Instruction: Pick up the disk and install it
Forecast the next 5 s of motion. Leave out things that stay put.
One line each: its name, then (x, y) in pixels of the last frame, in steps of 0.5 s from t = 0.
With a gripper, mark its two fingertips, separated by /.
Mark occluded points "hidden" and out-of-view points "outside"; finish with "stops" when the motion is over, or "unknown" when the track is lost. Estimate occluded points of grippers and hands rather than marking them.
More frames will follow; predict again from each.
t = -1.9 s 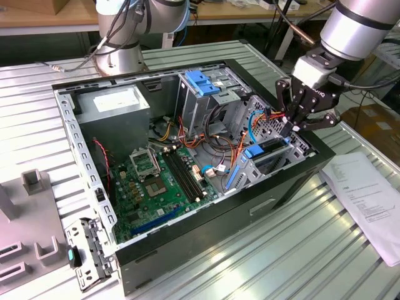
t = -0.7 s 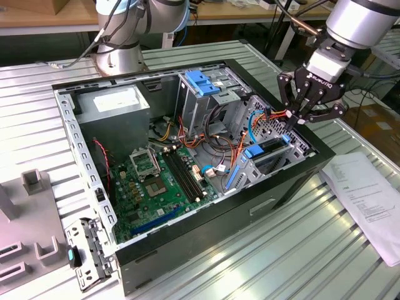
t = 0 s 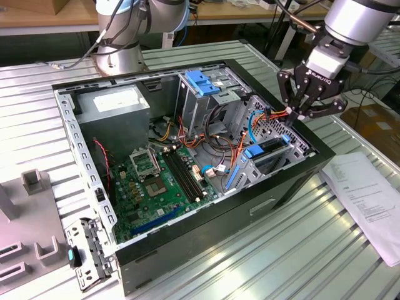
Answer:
gripper: (290, 121)/(290, 122) (290, 118)/(290, 119) (290, 116)/(291, 116) (291, 113)/(291, 113) (290, 111)/(291, 111) (287, 107)/(293, 110) (285, 106)/(294, 110) (285, 106)/(295, 110) (286, 105)/(295, 109) (285, 106)/(295, 109) (283, 109)/(293, 111)

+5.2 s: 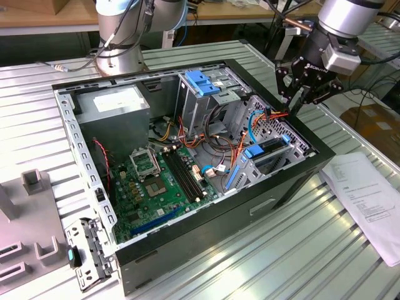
black SATA power connector with coloured wires: (289, 114) (289, 113) (288, 112) (286, 112) (285, 113) (284, 114) (282, 115) stops
gripper: (283, 109)/(293, 111) (287, 109)/(290, 110) (288, 108)/(291, 108) (285, 109)/(288, 110) (283, 109)/(287, 110) (283, 109)/(286, 110) (281, 110)/(284, 111) stops

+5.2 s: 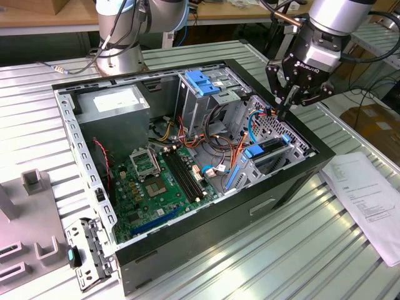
black SATA power connector with coloured wires: (280, 115) (280, 115) (279, 115) (278, 115) (277, 116) (276, 116) (276, 116) (275, 117) (276, 118) (273, 122) (274, 124)
gripper: (279, 111)/(282, 112) (279, 111)/(282, 112) (279, 111)/(282, 113) (277, 112)/(281, 113) (276, 112)/(279, 114) (276, 112)/(279, 114) (276, 112)/(279, 114) (276, 113)/(279, 115) (278, 116)/(281, 118) (275, 118)/(278, 120) (274, 119)/(277, 121)

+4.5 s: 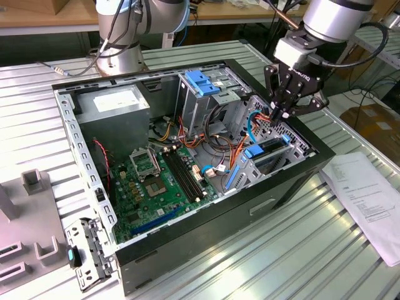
black SATA power connector with coloured wires: (273, 122) (274, 124) (274, 126) (275, 128) (277, 130) (276, 132) (276, 133) (275, 134) stops
gripper: (275, 118)/(278, 120) (274, 119)/(277, 121) (278, 123)/(280, 126) (280, 126)/(282, 128) (279, 126)/(281, 129) (277, 128)/(280, 130) (277, 129)/(279, 132) (276, 131)/(279, 133) stops

